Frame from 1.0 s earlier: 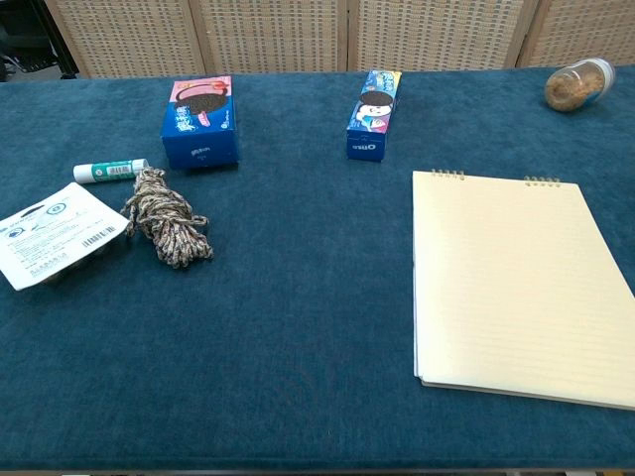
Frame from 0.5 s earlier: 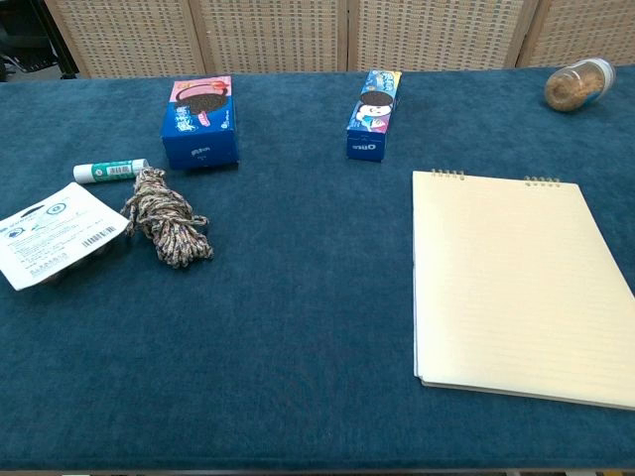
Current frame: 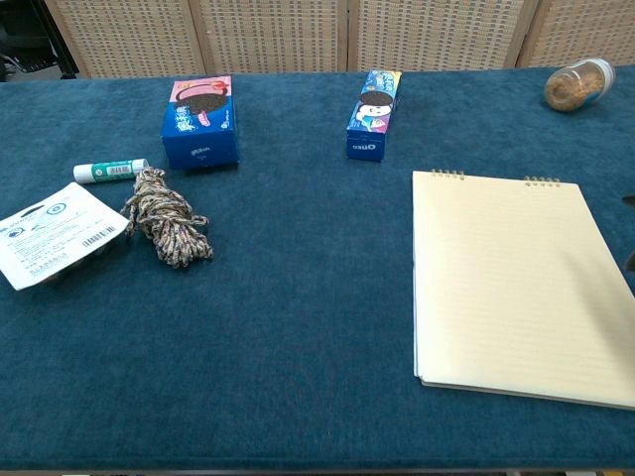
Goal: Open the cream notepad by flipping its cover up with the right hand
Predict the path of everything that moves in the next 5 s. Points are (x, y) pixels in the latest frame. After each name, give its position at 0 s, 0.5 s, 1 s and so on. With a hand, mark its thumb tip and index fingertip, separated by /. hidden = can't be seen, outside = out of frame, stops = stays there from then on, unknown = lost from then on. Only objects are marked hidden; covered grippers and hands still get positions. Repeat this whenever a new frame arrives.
cream spiral notepad: (524, 288) (524, 288) (524, 288) (524, 287) (521, 282) (508, 266) (507, 265) (507, 265) (510, 268) (514, 291) (511, 323)
right robot hand: (633, 332)/(626, 269) (633, 356)/(610, 295) (633, 372)/(599, 312) (633, 375)/(592, 316) (633, 367)/(591, 311) (633, 352)/(585, 307) (627, 354)/(579, 299) (623, 342)/(592, 303) (619, 343)/(608, 315) (617, 367)/(627, 347) (616, 395)/(633, 379)

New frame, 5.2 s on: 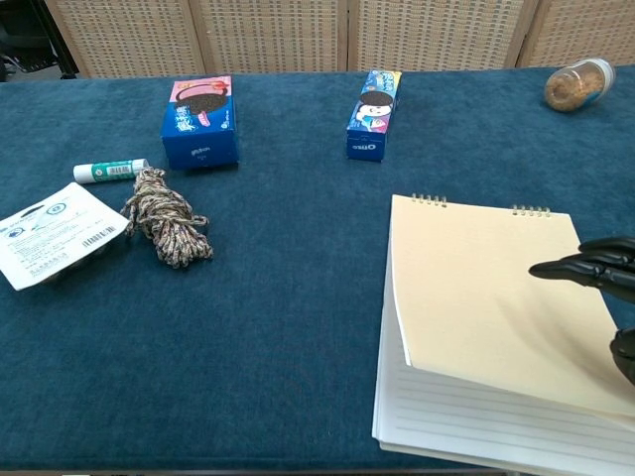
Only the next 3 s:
cream spiral notepad: (507, 335) (481, 327) (474, 284) (463, 241) (457, 238) (453, 268) (453, 268)
right robot hand: (615, 405)/(633, 389) (597, 319)/(606, 303) (550, 129)/(546, 93) (530, 48)/(531, 0) (527, 26)/(526, 0) (517, 65)/(516, 0) (587, 86)/(605, 0)

